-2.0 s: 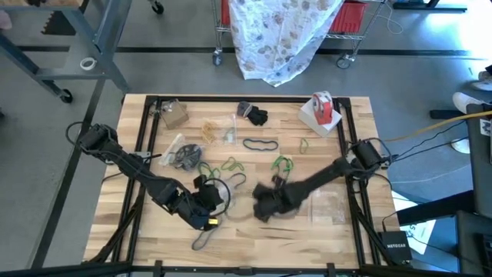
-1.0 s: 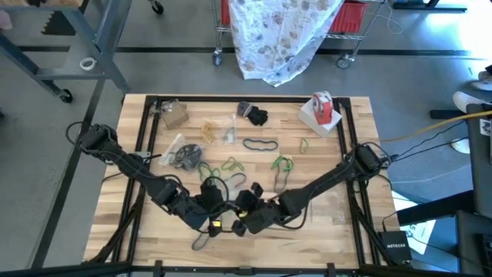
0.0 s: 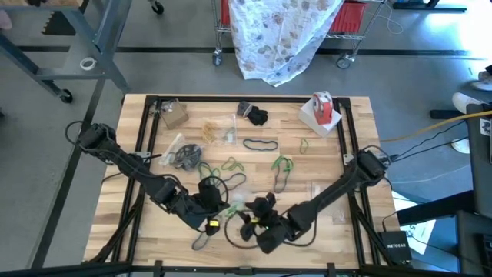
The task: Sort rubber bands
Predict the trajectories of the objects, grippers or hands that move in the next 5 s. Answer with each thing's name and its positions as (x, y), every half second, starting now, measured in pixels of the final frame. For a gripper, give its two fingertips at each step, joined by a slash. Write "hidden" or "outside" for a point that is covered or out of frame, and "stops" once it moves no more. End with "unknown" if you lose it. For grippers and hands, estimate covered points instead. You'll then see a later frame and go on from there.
clear zip bag: (234, 204) (234, 203) (233, 202) (232, 201) (234, 199) (234, 197) (228, 196) (213, 196) (207, 193) (210, 190) (210, 189)
robot's left gripper: (230, 206)/(230, 206) (217, 193)/(217, 193) (219, 199)/(219, 199) (221, 192)/(224, 200) (227, 193)/(232, 200) (227, 192)/(231, 199) (224, 193)/(224, 194) (204, 189)/(204, 189) (198, 187)/(198, 187) (196, 184)/(196, 184) (197, 183)/(197, 183)
robot's right gripper: (237, 211)/(243, 204) (247, 197)/(247, 197) (240, 193)/(240, 193) (240, 191)/(240, 191) (240, 192)/(240, 192) (239, 193)/(239, 193) (238, 192)/(238, 192) (207, 190)/(207, 190) (207, 188)/(208, 187) (228, 177)/(233, 169) (224, 184)/(227, 175)

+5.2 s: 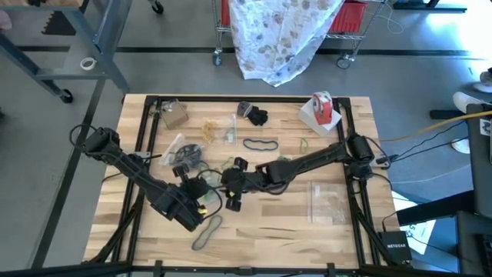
clear zip bag: (209, 189) (210, 189) (210, 190) (210, 190) (212, 193) (217, 198) stops
robot's left gripper: (203, 182)/(203, 182) (202, 183)/(202, 183) (202, 184)/(202, 184) (202, 184)/(202, 184) (205, 186)/(205, 186) (213, 189)/(213, 189) stops
robot's right gripper: (220, 189)/(222, 179) (238, 175)/(241, 166) (237, 166)/(241, 159) (240, 167)/(242, 164) (237, 178)/(237, 177) (221, 197)/(221, 196) (217, 193)/(219, 189) (228, 199)/(230, 190) (262, 184)/(265, 176) (271, 175)/(275, 169) (273, 176)/(276, 169)

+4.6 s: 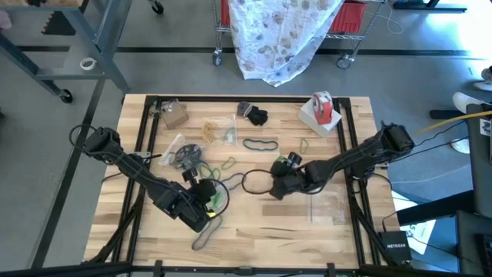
green rubber band: (278, 162) (278, 162) (278, 162) hidden hidden hidden hidden (241, 206) (228, 203) (224, 201) (221, 201)
robot's left gripper: (214, 189)/(214, 189) (213, 189)/(213, 189) (214, 189)/(214, 189) (214, 189)/(214, 189) (213, 189)/(213, 189) (214, 190)/(214, 190) (214, 190)/(214, 190) (218, 191)/(218, 191) stops
robot's right gripper: (272, 176)/(276, 169) (273, 175)/(276, 169) (271, 176)/(275, 170) (273, 169)/(275, 162) (273, 169)/(274, 164) (268, 167)/(268, 167) (255, 187)/(255, 187) (243, 208)/(243, 208) (227, 205)/(227, 205) (230, 207)/(230, 200) (265, 180)/(267, 174)

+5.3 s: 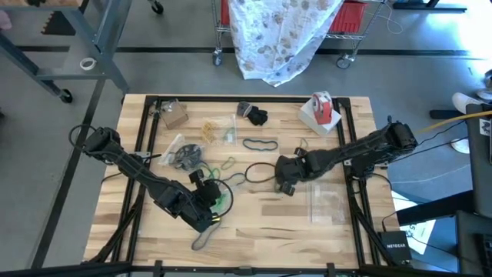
green rubber band: hidden hidden hidden (243, 206) (233, 204) (226, 204) stops
robot's right gripper: (285, 175)/(287, 170) (287, 170)/(288, 165) (281, 172)/(281, 172) (257, 198)/(257, 198) (230, 211)/(230, 211) (230, 201)/(231, 195) (271, 172)/(274, 166) (302, 155)/(307, 152) (297, 150)/(306, 147) (300, 149)/(305, 148) (293, 158)/(293, 158)

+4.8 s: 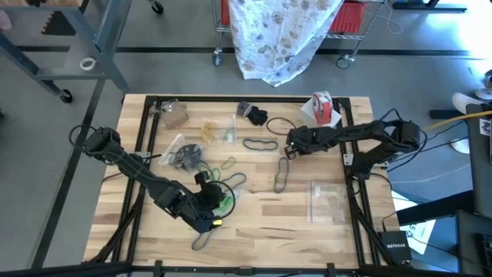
clear zip bag: (225, 202) (225, 202) (225, 202) (229, 202) (222, 201) (211, 201) (195, 200) (179, 199) (182, 202) (184, 203) (190, 205)
green rubber band: (224, 203) (224, 203) (225, 203) (228, 202) (222, 202) (211, 201) (196, 201) (180, 200) (182, 203) (184, 205) (189, 206)
green rubber band: (226, 202) (226, 202) (227, 202) (230, 201) (223, 201) (213, 201) (197, 200) (181, 199) (184, 202) (185, 204) (191, 205)
green rubber band: (224, 205) (224, 205) (225, 205) (228, 204) (221, 204) (211, 204) (195, 203) (179, 202) (181, 205) (183, 207) (189, 208)
light green rubber band: hidden hidden (243, 202) (228, 205) (220, 206) (212, 205) (196, 204) (180, 203) (182, 206) (184, 207) (190, 208)
robot's left gripper: (227, 194)/(227, 194) (227, 194)/(227, 194) (227, 194)/(227, 194) (231, 192)/(231, 192) (231, 197)/(231, 197) (211, 187)/(211, 187) (184, 174)/(184, 174) (182, 188)/(182, 188) (185, 193)/(185, 193) (187, 196)/(187, 196) (192, 198)/(192, 198)
robot's right gripper: (300, 151)/(300, 151) (276, 172)/(276, 172) (245, 202)/(245, 202) (227, 213)/(227, 213) (225, 210)/(226, 206) (225, 212)/(225, 203) (224, 179)/(227, 171) (226, 170)/(227, 163) (230, 168)/(230, 166) (223, 173)/(223, 173) (201, 216)/(201, 215)

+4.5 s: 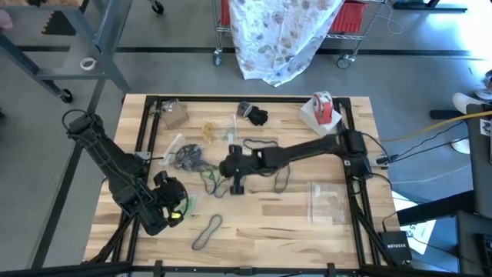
clear zip bag: (184, 203) (190, 205) (195, 207) (198, 209) (198, 208) (190, 202) (175, 193) (173, 193) (176, 195) (178, 198) (182, 201)
green rubber band: (184, 205) (189, 206) (195, 206) (198, 207) (199, 206) (190, 202) (175, 195) (173, 195) (176, 197) (178, 199) (181, 203)
green rubber band: (185, 204) (191, 205) (196, 206) (200, 206) (200, 206) (192, 201) (176, 195) (175, 194) (177, 197) (180, 199) (183, 202)
green rubber band: (183, 207) (189, 208) (194, 209) (198, 209) (198, 209) (190, 204) (174, 198) (172, 197) (175, 200) (178, 202) (181, 205)
light green rubber band: (184, 207) (190, 208) (195, 209) (198, 210) (198, 209) (190, 205) (175, 198) (173, 198) (176, 200) (178, 203) (181, 206)
light green rubber band: hidden hidden hidden (194, 212) (195, 211) (188, 205) (174, 198) (172, 198) (175, 200) (177, 203) (180, 207)
green rubber band: (214, 175) (214, 175) (214, 175) (214, 175) (214, 175) (214, 175) hidden hidden hidden hidden (190, 195)
robot's left gripper: (187, 196)/(187, 196) (192, 198)/(192, 198) (200, 202)/(200, 202) (200, 202)/(200, 202) (201, 202)/(201, 202) (196, 197)/(196, 197) (171, 182)/(171, 182) (172, 184)/(172, 184) (175, 187)/(175, 187) (178, 191)/(178, 191) (182, 192)/(182, 192)
robot's right gripper: (223, 173)/(223, 173) (201, 216)/(201, 215) (197, 209)/(197, 209) (197, 212)/(197, 212) (197, 212)/(197, 212) (196, 205)/(195, 198) (207, 176)/(208, 170) (215, 174)/(218, 169) (218, 170)/(220, 168) (215, 172)/(215, 172) (188, 194)/(188, 194)

